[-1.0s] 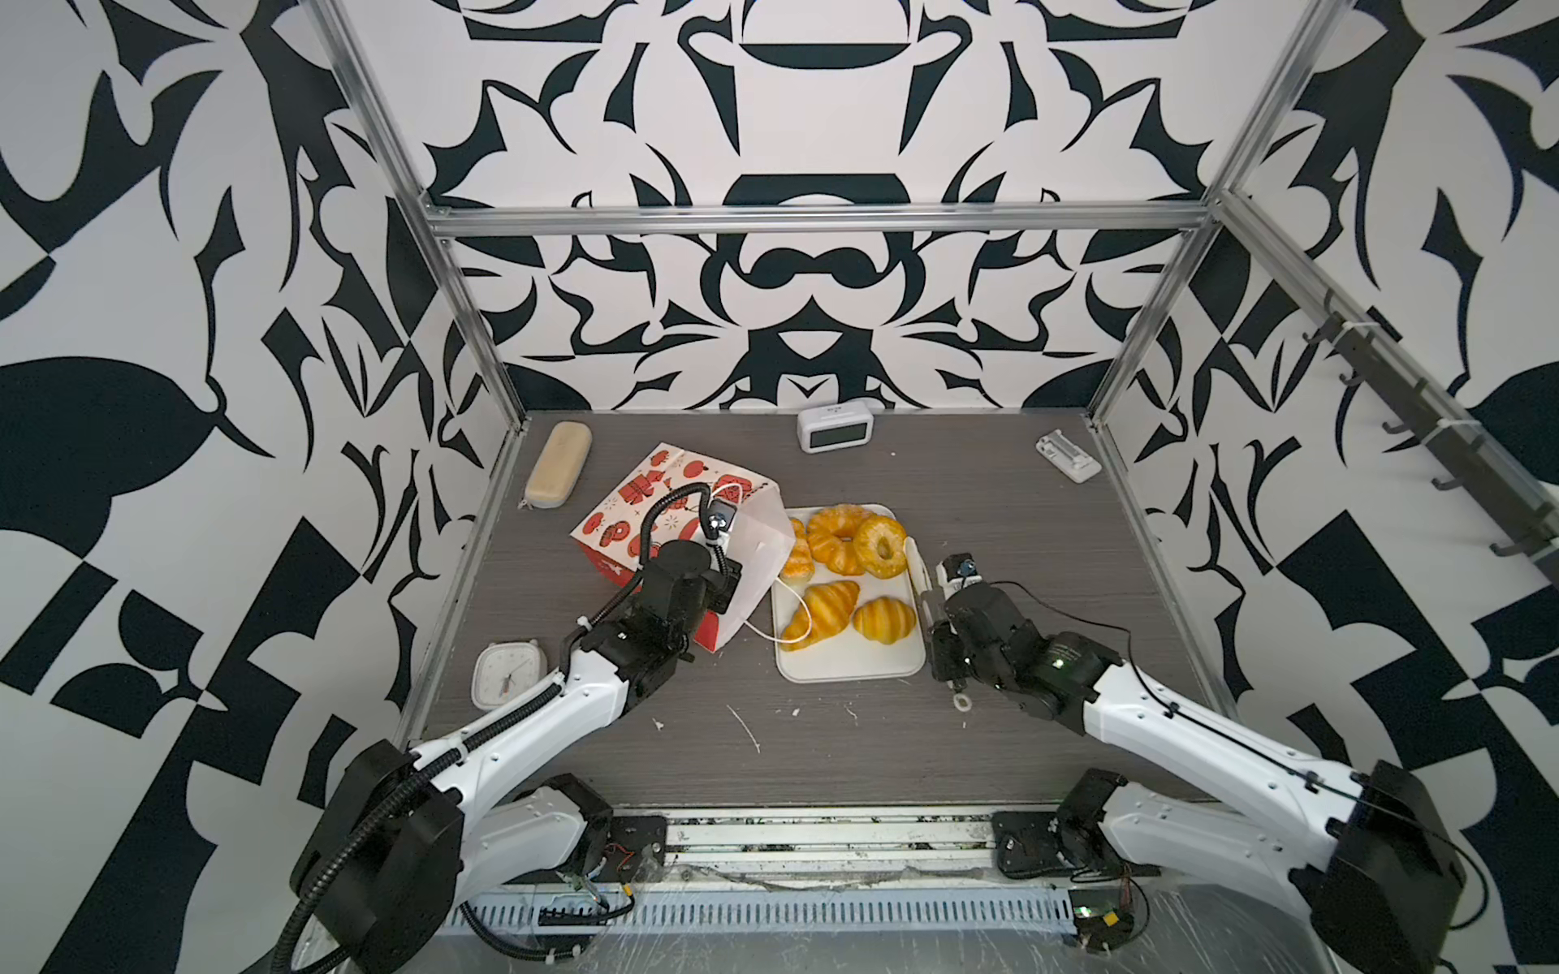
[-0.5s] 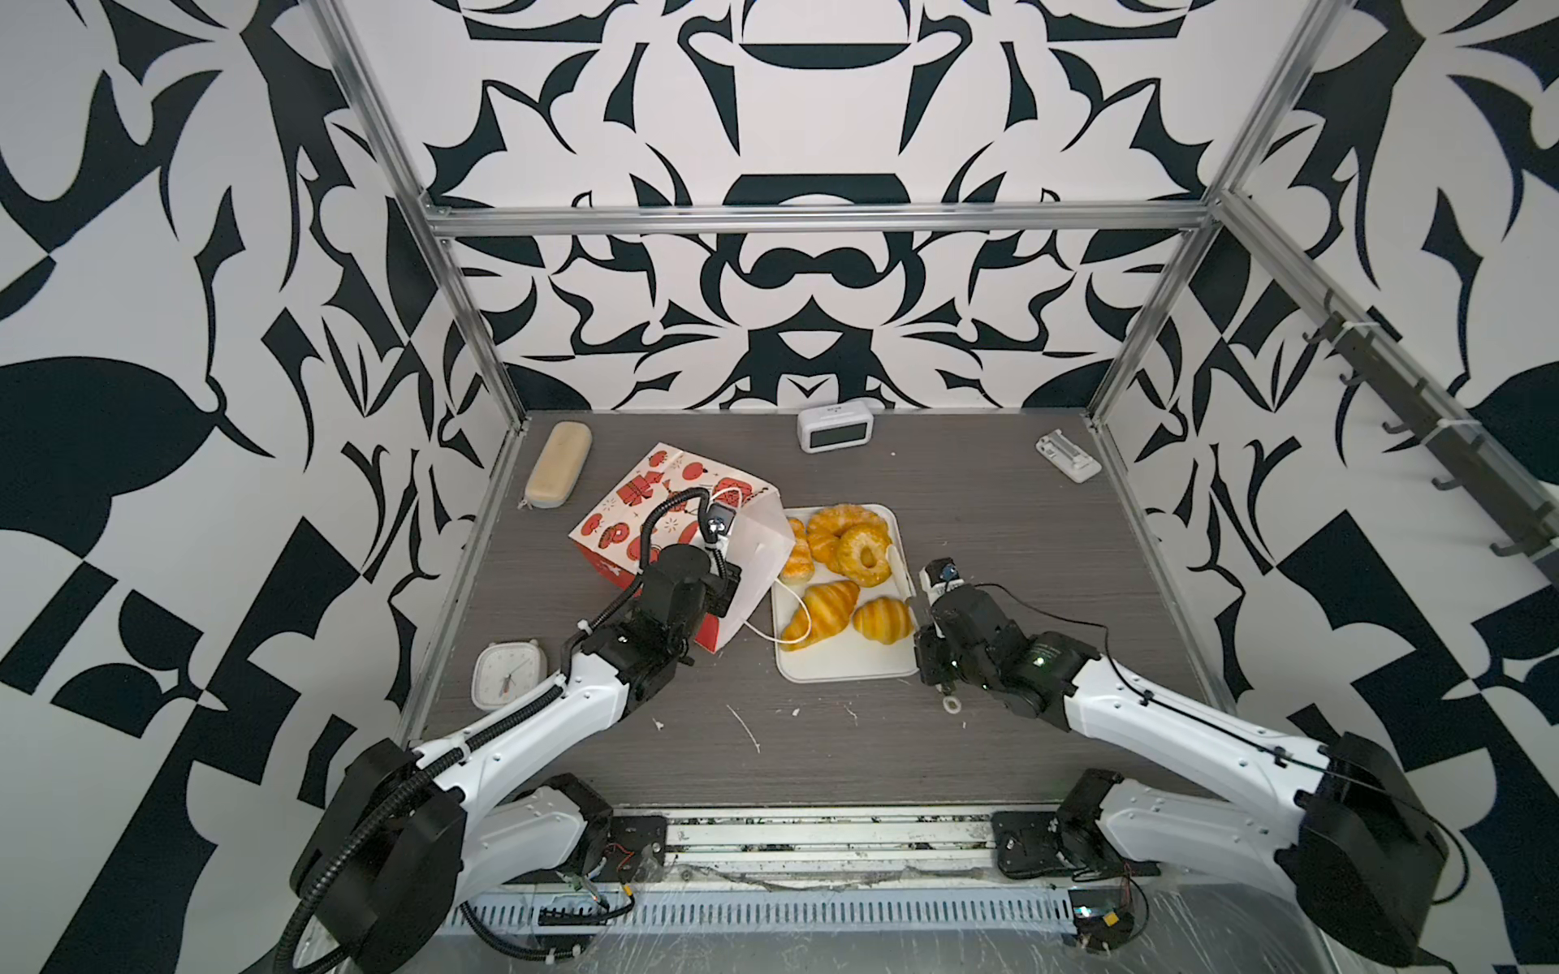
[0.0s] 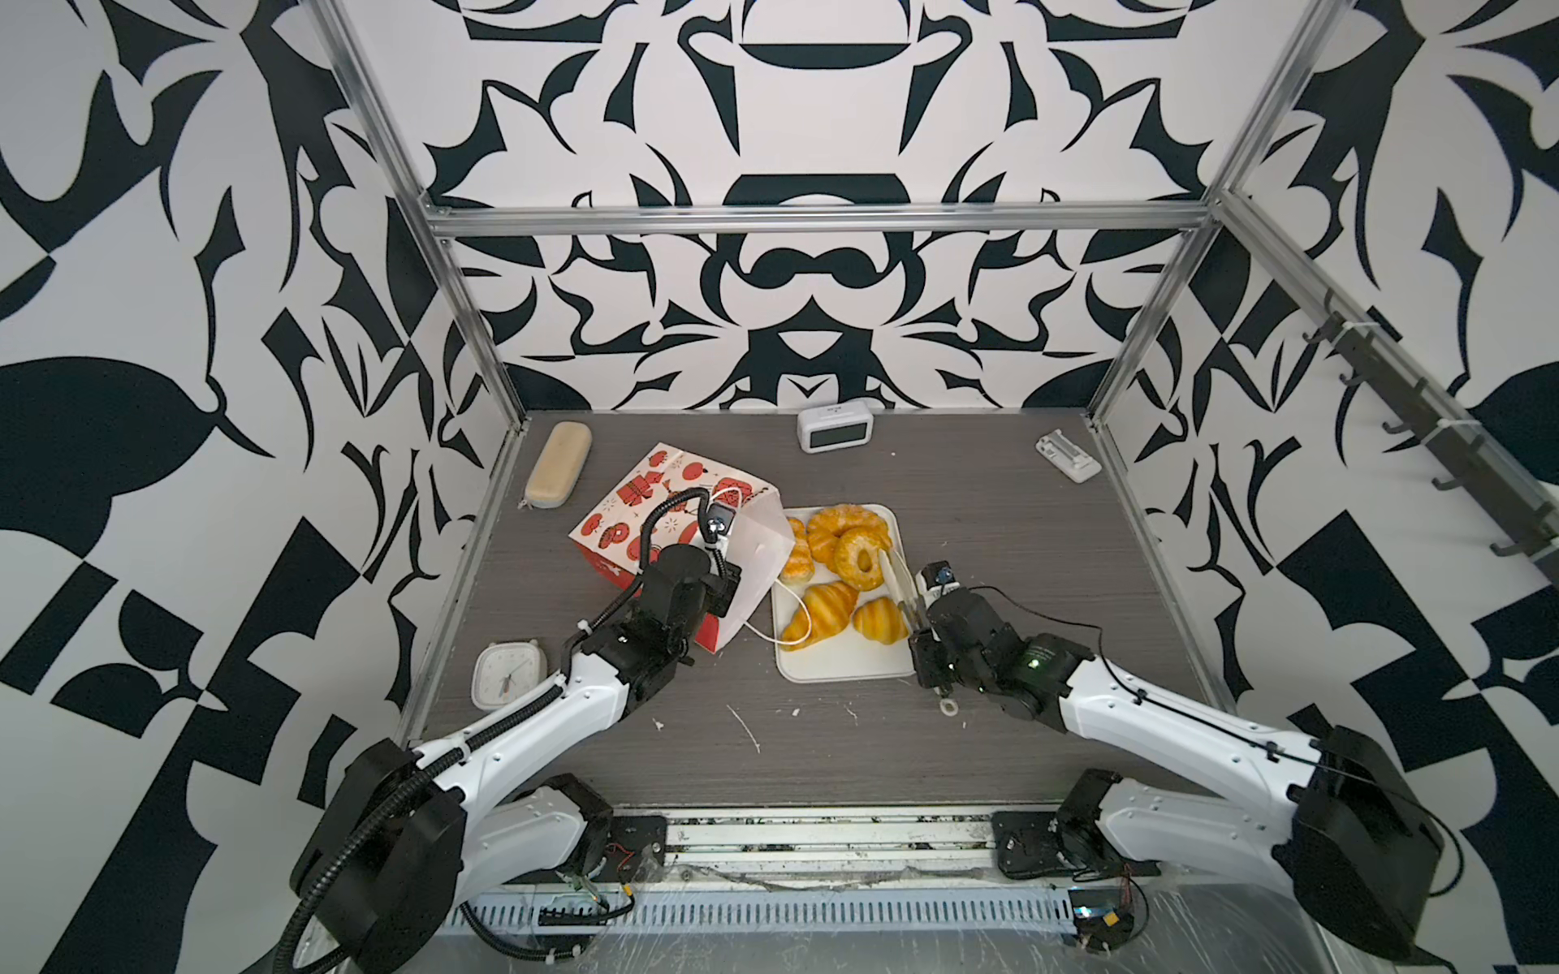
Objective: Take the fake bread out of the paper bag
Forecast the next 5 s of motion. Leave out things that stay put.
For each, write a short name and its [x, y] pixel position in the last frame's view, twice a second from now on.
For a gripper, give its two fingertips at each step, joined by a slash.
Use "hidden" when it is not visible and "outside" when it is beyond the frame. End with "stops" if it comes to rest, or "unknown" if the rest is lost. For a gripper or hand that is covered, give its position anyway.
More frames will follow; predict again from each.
red and white paper bag: [685, 538] [685, 538] [687, 536] [691, 531] [727, 524] [741, 524] [729, 522] [714, 519] [716, 530] [709, 553] [706, 560]
metal tongs with pale tips: [918, 623] [929, 618] [951, 608] [974, 596] stops
robot's left gripper: [717, 542]/[718, 543] [717, 542]/[718, 543] [717, 541]/[719, 541] [704, 531]/[706, 531] [698, 506]/[700, 507] [711, 502]/[713, 502] [700, 501]/[702, 501] [680, 495]/[685, 494] [646, 497]/[696, 485] [626, 489]/[682, 474] [632, 487]/[687, 472]
robot's right gripper: [910, 642]/[930, 638] [918, 639]/[942, 634] [936, 628]/[960, 624] [971, 608]/[997, 609] [967, 596]/[1013, 600] [977, 589]/[1026, 595] [977, 587]/[1026, 593] [972, 591]/[1020, 596] [971, 595]/[1019, 600] [971, 597]/[1018, 603] [913, 549]/[955, 544]

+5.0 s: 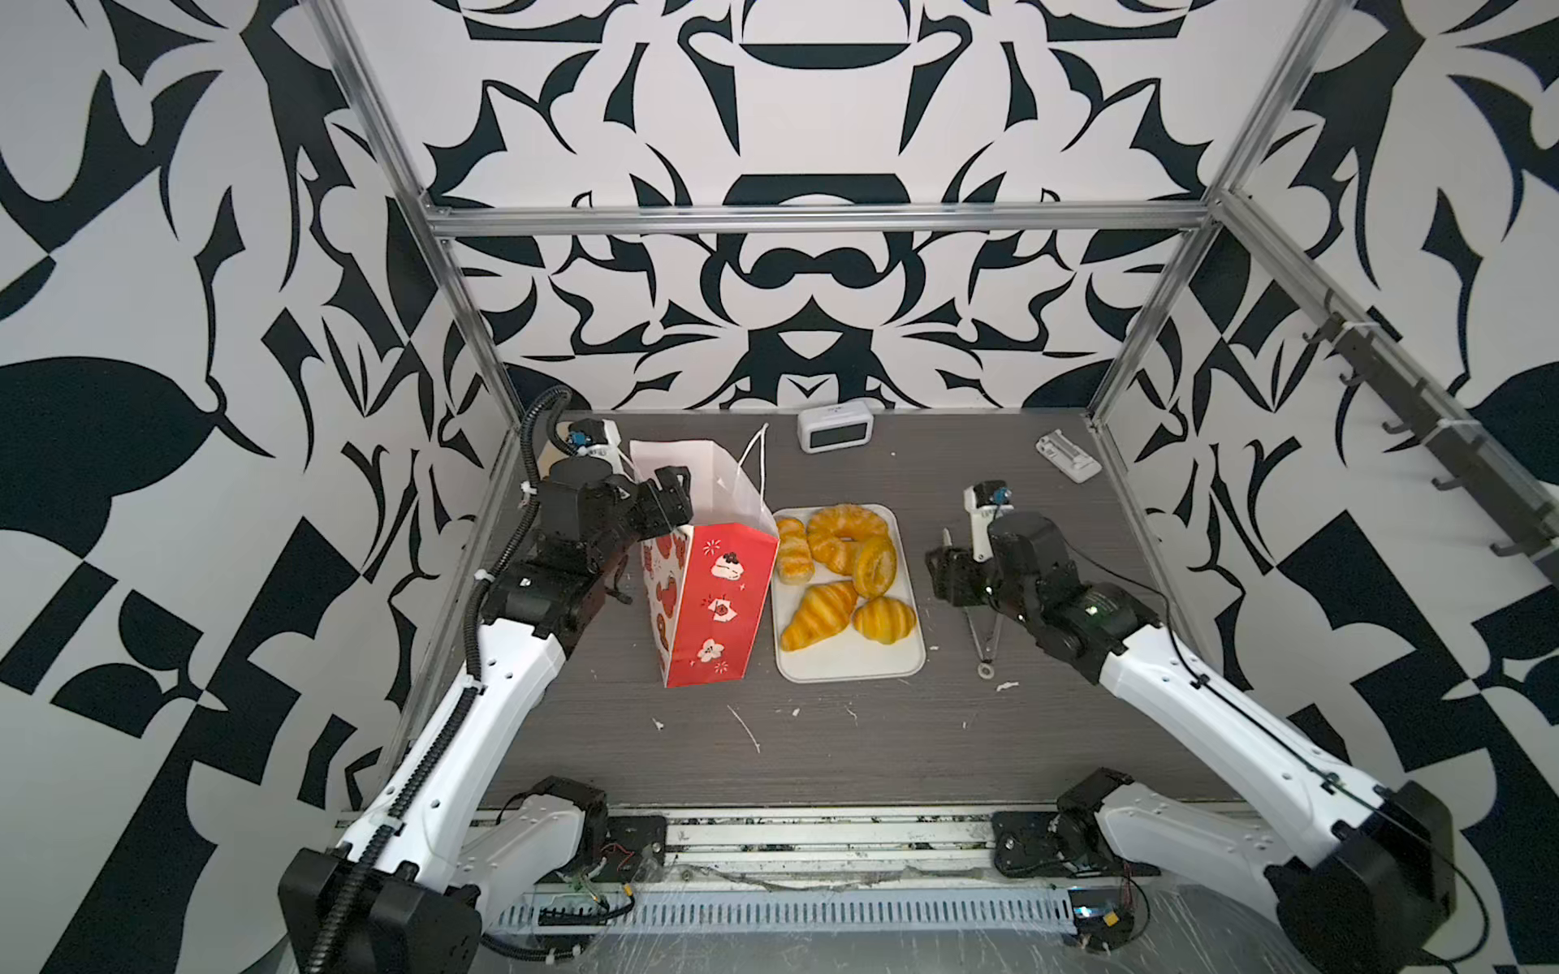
robot's left gripper: [631, 487]/[686, 472] [636, 495]/[690, 481] [637, 501]/[690, 487] [637, 501]/[691, 487] [638, 488]/[693, 472] [596, 486]/[660, 472] [596, 505]/[663, 487] [558, 510]/[627, 486] [506, 531]/[581, 500] [509, 548]/[582, 515] [537, 601]/[601, 573]
robot's right gripper: [924, 556]/[967, 553] [771, 504]/[806, 490] [736, 526]/[765, 510] [750, 516]/[751, 515] [747, 515]/[748, 514] [757, 501]/[757, 501] [758, 499]/[760, 499] [747, 491]/[748, 491] [744, 489]/[769, 482] [793, 485]/[833, 477] [921, 515]/[964, 506]

